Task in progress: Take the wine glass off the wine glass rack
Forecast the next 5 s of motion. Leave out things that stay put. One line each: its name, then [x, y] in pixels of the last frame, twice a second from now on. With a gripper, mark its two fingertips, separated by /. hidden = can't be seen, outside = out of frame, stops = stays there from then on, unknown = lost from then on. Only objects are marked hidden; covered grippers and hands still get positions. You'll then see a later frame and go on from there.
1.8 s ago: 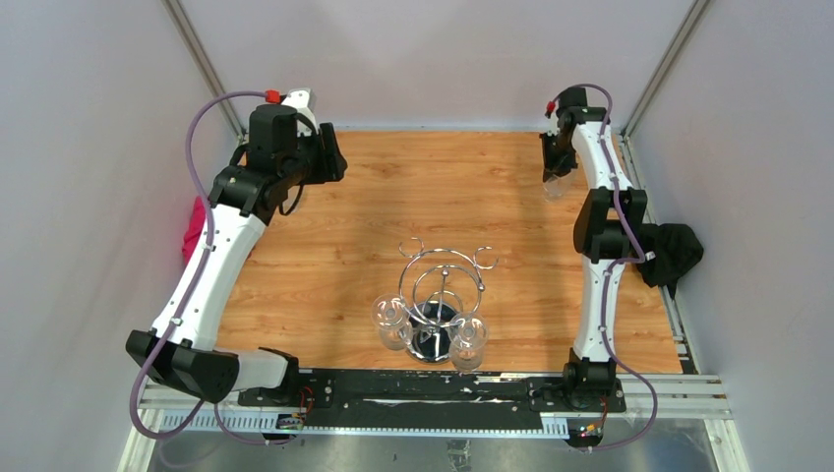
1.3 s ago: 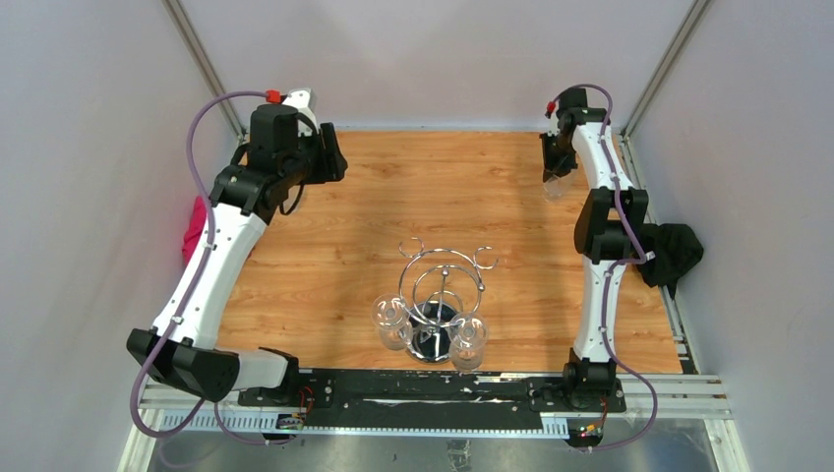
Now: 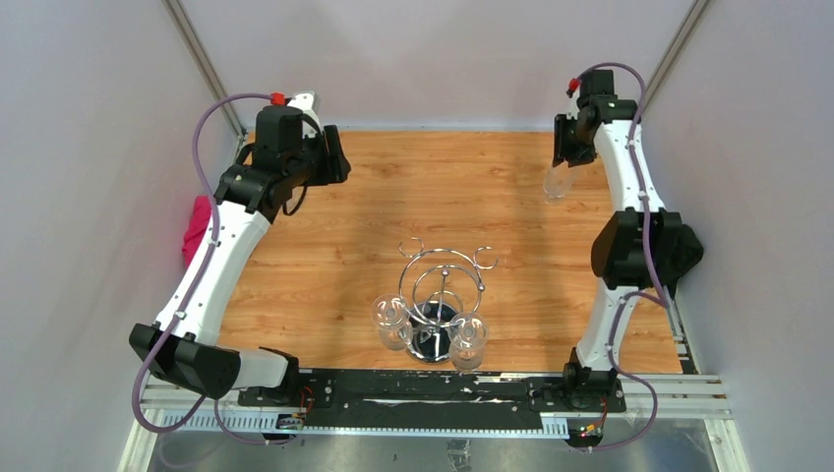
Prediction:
chrome wine glass rack: [440, 303] [440, 303] [440, 303] [440, 303] [440, 303] [440, 303] [440, 303] [440, 303] [438, 302] [429, 301] [425, 290]
clear wine glass: [468, 343] [468, 343] [468, 343] [468, 343] [468, 343] [468, 343] [468, 343] [468, 343] [466, 343] [459, 343] [455, 332]
clear wine glass: [392, 323] [392, 323] [392, 323] [392, 323] [392, 323] [392, 323] [392, 323] [392, 323] [391, 323] [383, 322] [379, 312]
robot's left gripper: [324, 167]/[348, 165] [319, 168]/[344, 166] [312, 169]/[338, 167] [316, 164]/[341, 161] [318, 161]/[342, 158] [312, 161]/[337, 158] [304, 162]/[329, 160] [303, 163]/[329, 160] [304, 164]/[330, 162] stops
robot's right gripper: [555, 164]/[569, 165] [499, 180]/[515, 176] [505, 236]/[522, 229] [490, 241]/[507, 232] [455, 252]/[471, 239] [452, 249]/[470, 234] [427, 280]/[443, 261] [436, 278]/[452, 263] [428, 272]/[435, 266] [419, 268]/[423, 264] [418, 257]/[423, 253]

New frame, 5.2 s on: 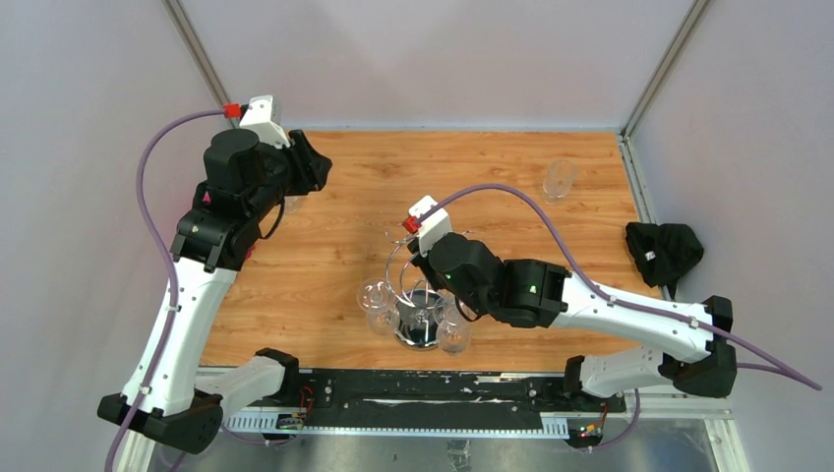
chrome wine glass rack: [424, 287] [422, 265] [422, 245] [421, 227] [418, 213] stops
clear wine glass: [453, 329] [456, 304] [457, 278] [459, 253] [459, 228] [459, 221] stops
clear wine glass: [378, 309] [383, 289] [385, 267] [387, 253] [392, 244] stops
robot's right gripper: [418, 251]/[423, 247] [421, 227]/[425, 224] [419, 204]/[424, 201] [417, 183]/[421, 180] [412, 167]/[416, 164] [410, 167]/[421, 160] [451, 146]/[475, 138] [485, 192]/[497, 193] [474, 202]/[483, 204] [467, 203]/[475, 205] [464, 202]/[467, 204]

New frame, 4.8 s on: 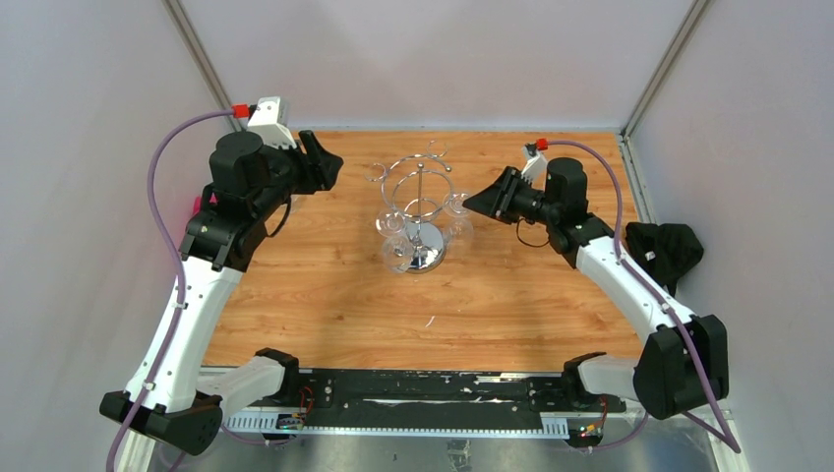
clear wine glass: [459, 220] [457, 219] [461, 217] [463, 218] [463, 219] [463, 221] [463, 222] [469, 226] [489, 219] [522, 197] [516, 133]
robot's left gripper: [317, 159]/[340, 158] [315, 159]/[339, 158] [315, 159]/[339, 158] [315, 159]/[339, 158] [316, 159]/[340, 159] [316, 160]/[339, 159] [316, 160]/[339, 160] [316, 160]/[339, 160] [316, 160]/[338, 159] [318, 160]/[341, 160] [347, 139]/[370, 144]
robot's right gripper: [464, 202]/[469, 205] [465, 203]/[467, 204] [470, 201]/[471, 203] [474, 198]/[476, 201] [475, 198]/[475, 199] [476, 200]/[476, 201] [474, 203]/[475, 206] [476, 206]/[476, 206] [488, 209]/[489, 209] [514, 194]/[514, 194] [528, 129]/[528, 129]

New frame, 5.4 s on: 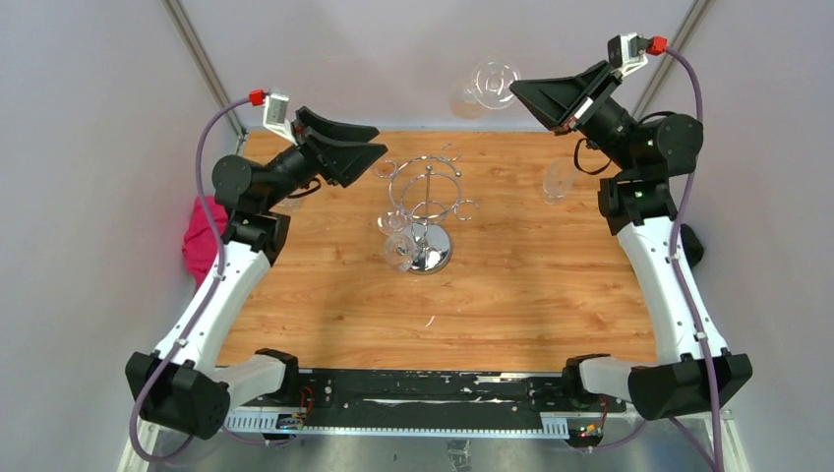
clear wine glass: [483, 90] [436, 94] [406, 106] [384, 124] [369, 134] [320, 85] [284, 97] [298, 147] [316, 173] [323, 175] [325, 176]
robot's left gripper: [376, 129]/[384, 143] [375, 112]/[368, 124] [373, 112]/[364, 125] [349, 132]/[346, 139] [344, 149]/[341, 155] [310, 106]/[310, 108] [262, 74]/[269, 71] [305, 151]/[312, 150] [320, 163]/[327, 162] [328, 166]/[334, 166] [331, 166]/[337, 165]
robot's right gripper: [513, 82]/[513, 82] [473, 83]/[473, 83] [440, 90]/[440, 90] [442, 105]/[441, 106] [446, 115]/[426, 122] [483, 119]/[449, 128] [503, 120]/[504, 123] [504, 145]/[523, 152] [502, 154]/[522, 161] stops

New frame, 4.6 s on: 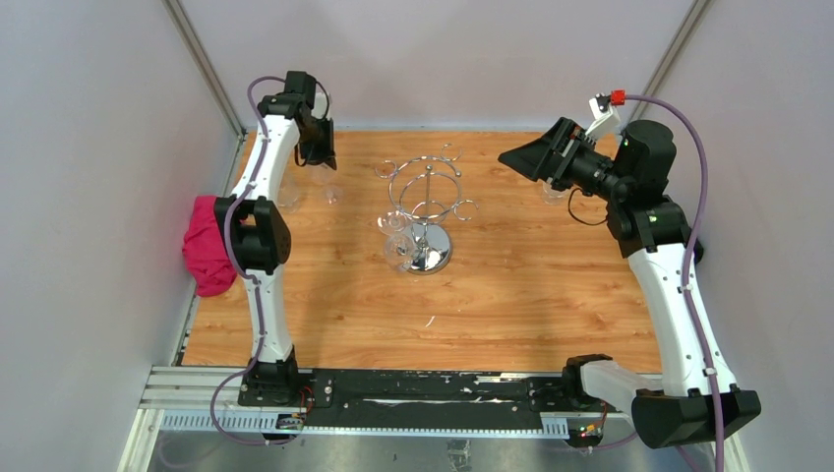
robot's left gripper: [329, 168]/[335, 167] [332, 169]/[337, 168] [331, 168]/[339, 167] [324, 161]/[341, 159] [321, 130]/[339, 127] [364, 176]/[369, 171] [364, 214]/[372, 206] [372, 223]/[381, 215] [380, 217]/[385, 212] stops
robot's right gripper: [501, 155]/[522, 163] [501, 157]/[521, 164] [498, 161]/[518, 169] [497, 168]/[515, 176] [496, 171]/[514, 179] [499, 177]/[516, 182] [499, 182]/[516, 188] stops

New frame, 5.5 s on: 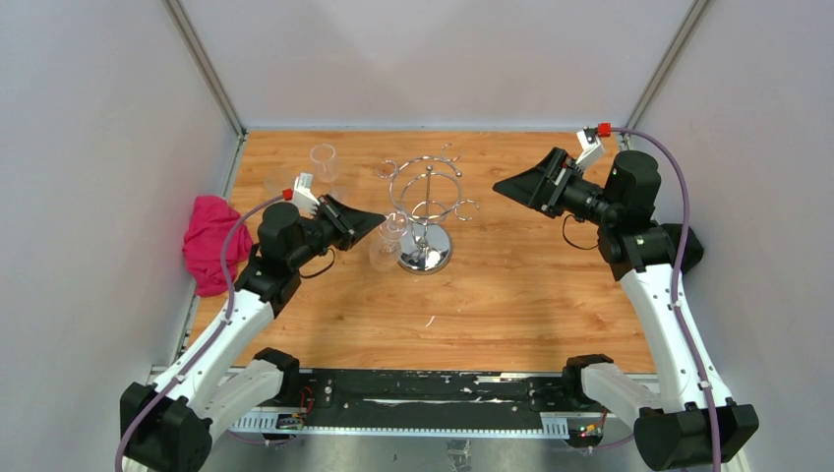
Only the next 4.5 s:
clear wine glass: [388, 241] [388, 241] [388, 231] [407, 182] [430, 139] [427, 135] [426, 139] stops
robot's left gripper: [383, 217]/[383, 216] [381, 217]/[381, 216] [370, 221]/[370, 221] [361, 166]/[361, 166] [403, 115]/[402, 115] [345, 135]/[341, 138] [360, 132]/[357, 134] [362, 132]/[359, 134] [365, 124]/[362, 126] [364, 109]/[354, 115]
robot's right gripper: [496, 185]/[512, 193] [495, 185]/[512, 194] [494, 188]/[509, 198] [493, 184]/[504, 190] [504, 148]/[493, 143] [525, 145]/[504, 126] [537, 138]/[511, 111] [501, 130]/[470, 111] [481, 140]/[456, 125] [475, 141]/[467, 136]

